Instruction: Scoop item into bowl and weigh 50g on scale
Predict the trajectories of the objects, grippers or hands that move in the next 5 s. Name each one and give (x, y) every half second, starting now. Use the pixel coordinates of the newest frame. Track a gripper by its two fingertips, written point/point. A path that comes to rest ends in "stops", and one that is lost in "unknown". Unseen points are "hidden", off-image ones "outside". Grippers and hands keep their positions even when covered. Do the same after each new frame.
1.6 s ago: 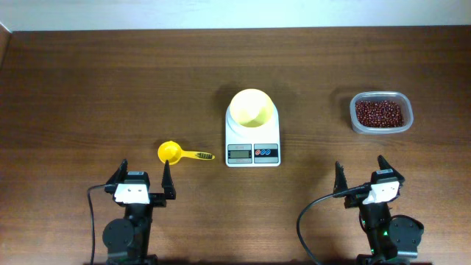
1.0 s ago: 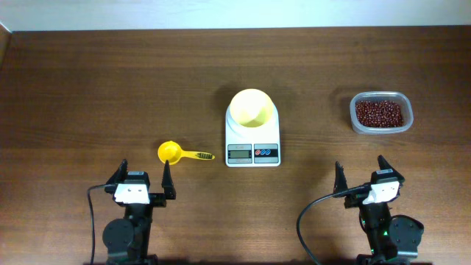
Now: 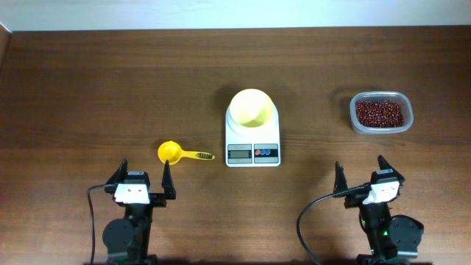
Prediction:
robot's left gripper: (126, 161)/(166, 162) (126, 161)/(166, 162) (123, 158)/(164, 159) (94, 154)/(143, 149) (80, 110)/(131, 106) (131, 97)/(172, 103) (143, 128)/(175, 116) (143, 178)/(155, 150) (162, 170)/(171, 150) (166, 167)/(170, 158) (164, 165)/(167, 159)

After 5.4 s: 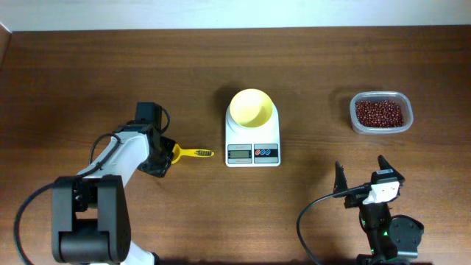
yellow measuring scoop: (182, 152) (174, 123) (184, 88) (197, 66) (210, 72) (207, 78) (206, 83) (211, 94) (237, 112) (244, 117) (251, 121)
robot's left gripper: (166, 164)/(167, 164) (156, 127)/(156, 127) (166, 83)/(166, 83) (191, 53)/(191, 53) (194, 69)/(194, 69) (191, 79)/(191, 79) (190, 92)/(190, 92) (193, 99)/(193, 99) (219, 114)/(219, 114) (226, 119)/(226, 119) (234, 122)/(234, 122)
robot's right gripper: (339, 163)/(378, 156) (339, 163)/(378, 156) (339, 163)/(378, 156) (338, 163)/(377, 156) (304, 192)/(333, 162) (312, 173)/(340, 147) (311, 126)/(317, 129) (276, 120)/(284, 116) (254, 126)/(264, 121) (254, 129)/(258, 127) (255, 130)/(257, 129)

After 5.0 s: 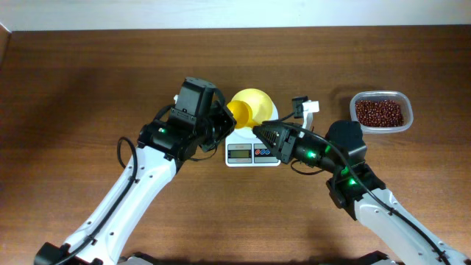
yellow measuring scoop: (251, 121) (252, 123) (253, 124) (253, 124) (253, 124) (253, 124) (253, 124) (266, 120) (299, 118) (334, 104) (365, 78)
robot's left gripper: (234, 122)/(234, 122) (235, 125)/(235, 125) (235, 126)/(235, 126) (235, 126)/(235, 126) (235, 126)/(235, 126) (235, 127)/(235, 127) (235, 127)/(235, 127) (221, 117)/(233, 107) (170, 110)/(198, 87) (185, 116)/(197, 107) (251, 139)/(251, 139)
robot's right gripper: (255, 130)/(257, 129) (256, 131)/(256, 131) (256, 131)/(256, 131) (256, 131)/(256, 131) (255, 131)/(257, 130) (255, 131)/(257, 130) (256, 130)/(256, 130) (265, 128)/(265, 128) (305, 122)/(305, 122) (348, 117)/(348, 117) (369, 85)/(369, 85)

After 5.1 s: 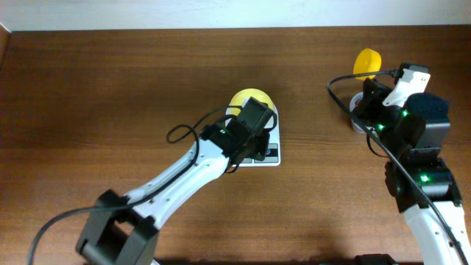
yellow measuring scoop: (369, 75) (369, 62) (369, 62) (369, 61) (369, 57) (370, 53) (371, 37) (372, 31) (373, 33) stops
robot's left gripper: (255, 141)/(255, 141) (259, 146)/(259, 146) (263, 152)/(263, 152) (260, 151)/(260, 151) (260, 151)/(260, 151) (258, 139)/(258, 139) (219, 88)/(219, 88) (245, 123)/(245, 123) (255, 149)/(255, 149) (260, 150)/(260, 150) (256, 113)/(256, 113)
robot's right gripper: (367, 81)/(368, 81) (367, 68)/(367, 68) (367, 68)/(367, 68) (366, 68)/(366, 68) (365, 69)/(365, 69) (369, 58)/(369, 58) (371, 40)/(372, 40) (370, 37)/(370, 37) (372, 40)/(372, 41) stops

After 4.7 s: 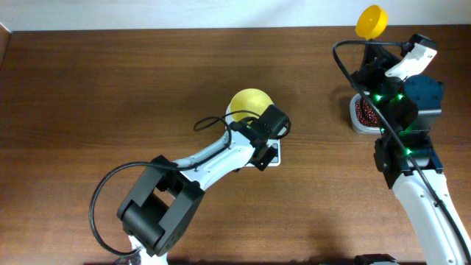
yellow measuring scoop: (372, 35) (372, 35) (349, 51) (319, 79) (322, 68) (335, 64) (349, 72) (355, 76) (355, 83) (365, 96) (377, 109)
robot's left gripper: (258, 152)/(258, 152) (193, 68)/(193, 68) (111, 22)/(136, 22) (109, 39)/(155, 40) (166, 86)/(198, 104) (183, 114)/(209, 145) (196, 116)/(216, 148) stops
robot's right gripper: (371, 42)/(371, 42) (371, 43)/(371, 43) (352, 45)/(352, 45) (315, 86)/(315, 86) (323, 72)/(323, 72) (336, 64)/(336, 64) (355, 77)/(355, 77) (354, 79)/(354, 79) (354, 81)/(354, 81) (385, 102)/(385, 102) (387, 115)/(387, 115)

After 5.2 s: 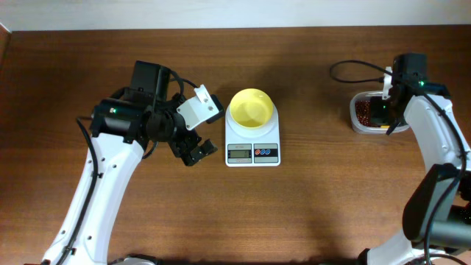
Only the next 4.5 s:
yellow measuring scoop: (382, 115) (383, 115) (384, 116) (385, 118) (386, 119) (386, 119) (388, 120) (391, 121) (393, 121) (394, 120)
robot's right gripper: (383, 118)/(383, 118) (374, 117)/(374, 117) (380, 120)/(380, 120) (381, 121)/(381, 121) (384, 125)/(384, 125) (383, 125)/(383, 125) (385, 125)/(385, 126) (390, 125)/(390, 125) (390, 124)/(391, 124) (390, 121)/(390, 122)

